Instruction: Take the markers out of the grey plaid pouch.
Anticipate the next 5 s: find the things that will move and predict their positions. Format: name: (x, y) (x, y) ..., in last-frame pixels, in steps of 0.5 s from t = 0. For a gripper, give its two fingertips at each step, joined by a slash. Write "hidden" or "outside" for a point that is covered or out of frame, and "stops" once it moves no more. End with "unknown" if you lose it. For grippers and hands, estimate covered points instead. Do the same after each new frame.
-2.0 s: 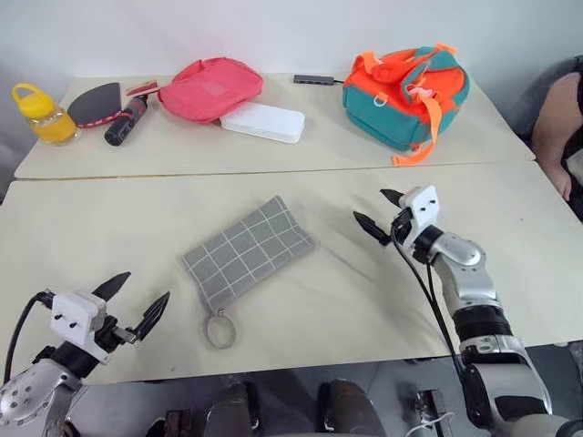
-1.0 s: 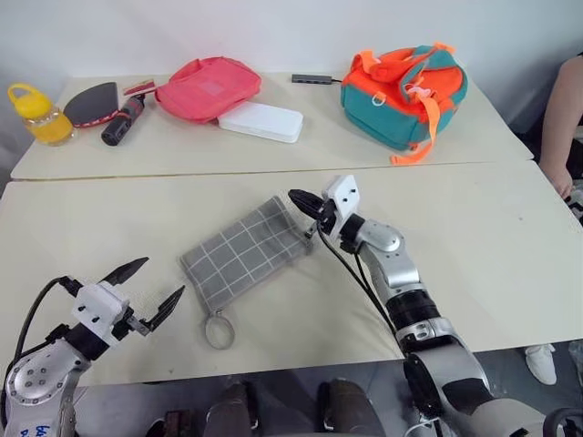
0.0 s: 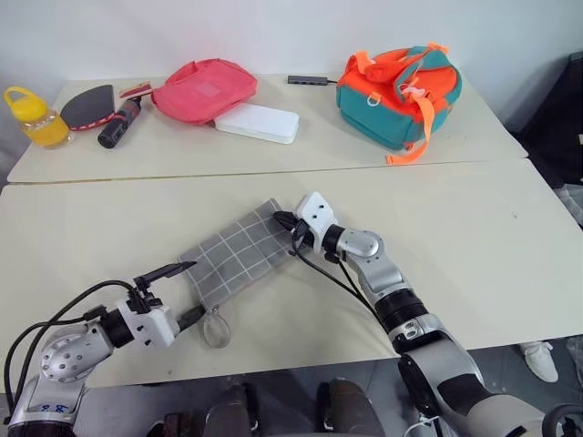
grey plaid pouch: (243, 254) (251, 247) (260, 238) (280, 223) (284, 221) (278, 227) (274, 230) stops
left gripper: (197, 262)/(206, 308) (213, 261)/(215, 293) (226, 263)/(223, 275) (252, 247)/(246, 257) (257, 246)/(250, 256) (246, 250)/(241, 260) (236, 251)/(230, 262) stops
right gripper: (272, 214)/(276, 218) (280, 222)/(279, 235) (290, 232)/(283, 255) (277, 267)/(268, 287) (278, 262)/(270, 272) (307, 250)/(305, 254) (335, 228)/(332, 232) (335, 224)/(329, 238) (342, 221)/(333, 240) (332, 231)/(322, 250) (352, 230)/(349, 236)

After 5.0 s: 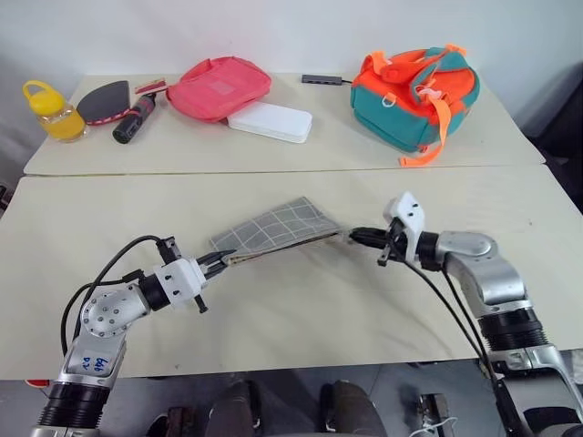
grey plaid pouch: (276, 231) (278, 231) (281, 226) (284, 227) (293, 229) (299, 229) (332, 231) (335, 239) (335, 239) (322, 234) (313, 229)
pale green highlighter: hidden hidden hidden hidden (295, 230) hidden hidden hidden hidden hidden (323, 207)
left gripper: (237, 249)/(231, 261) (238, 248)/(232, 259) (239, 238)/(237, 248) (245, 239)/(243, 249) (252, 238)/(251, 249) (255, 239)/(256, 248) (295, 244)/(298, 249) (298, 249)/(302, 255) (295, 249)/(299, 255) (279, 239)/(283, 244) (262, 231)/(266, 236)
right gripper: (352, 230)/(349, 236) (353, 230)/(347, 245) (311, 220)/(309, 226) (292, 231)/(291, 236) (290, 227)/(291, 240) (291, 229)/(293, 240) (304, 235)/(307, 242) (310, 242)/(312, 250) (308, 246)/(310, 251) (307, 225)/(307, 233) (332, 202)/(330, 213)

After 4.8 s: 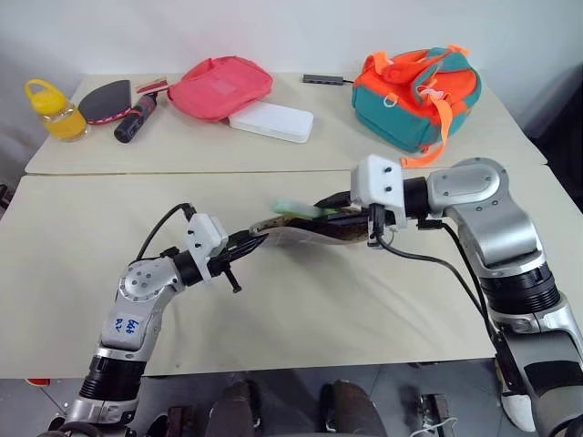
grey plaid pouch: (313, 229) (311, 229) (309, 226) (312, 225) (314, 225) (332, 229) (331, 246) (319, 242) stops
pale green highlighter: (304, 210) (361, 199) (383, 205) (385, 210) hidden hidden (385, 210) hidden hidden hidden hidden
left gripper: (264, 230)/(269, 235) (257, 233)/(261, 238) (255, 235)/(260, 240) (260, 234)/(264, 240) (263, 233)/(267, 239) (284, 240)/(289, 246) (284, 249)/(288, 254) (276, 243)/(282, 247) (280, 248)/(285, 253) stops
right gripper: (314, 205)/(312, 218) (368, 196)/(366, 204) (388, 193)/(383, 214) (348, 179)/(343, 199) (297, 221)/(295, 230) (316, 225)/(318, 235) (309, 241)/(312, 249) (303, 239)/(306, 249) (308, 239)/(311, 250) (306, 243)/(310, 253) (305, 247)/(309, 257)

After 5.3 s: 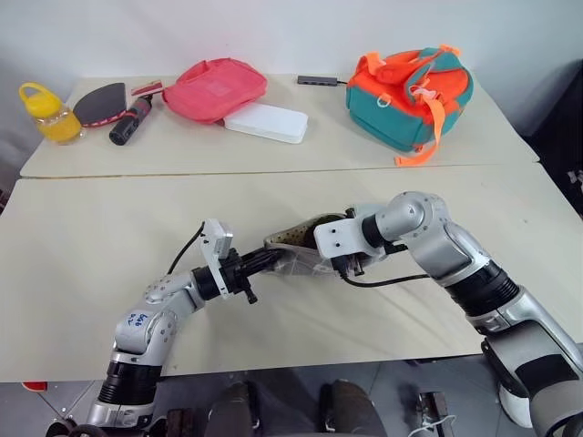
grey plaid pouch: (321, 246) (329, 241) (334, 236) (331, 233) (333, 235) (338, 236) (337, 234) (338, 231) (340, 231) (346, 235) (359, 251)
left gripper: (280, 247)/(285, 251) (285, 242)/(291, 246) (290, 236)/(295, 241) (289, 233)/(295, 238) (289, 236)/(295, 241) (294, 241)/(299, 245) (297, 241)/(302, 247) (295, 240)/(301, 245) (295, 238)/(300, 243) (300, 241)/(306, 246) (321, 253)/(325, 259)
right gripper: (304, 249)/(308, 259) (313, 238)/(316, 246) (318, 231)/(320, 239) (314, 232)/(316, 242) (316, 231)/(318, 240) (320, 219)/(322, 232) (323, 218)/(327, 240) (324, 218)/(327, 238) (324, 221)/(326, 236) (327, 229)/(329, 239) (338, 249)/(342, 256)

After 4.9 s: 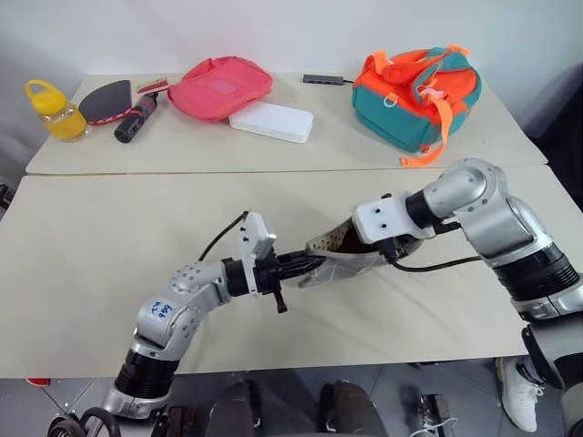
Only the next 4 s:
grey plaid pouch: (359, 250) (357, 254) (356, 254) (357, 249) (355, 229) (335, 224) (294, 214) (266, 206) (251, 202)
red and black marker: hidden hidden hidden hidden hidden (341, 204) (354, 203) (363, 224) (371, 237)
left gripper: (322, 253)/(326, 259) (317, 254)/(322, 259) (315, 257)/(321, 262) (313, 254)/(318, 260) (305, 231)/(311, 235) (282, 226)/(288, 230) (241, 220)/(254, 230) (211, 220)/(233, 238) (179, 237)/(209, 258)
right gripper: (338, 248)/(343, 255) (337, 254)/(342, 261) (335, 259)/(339, 265) (332, 254)/(334, 259) (339, 218)/(341, 226) (342, 197)/(343, 209) (354, 185)/(349, 205) (362, 189)/(349, 220) (383, 199)/(360, 230)

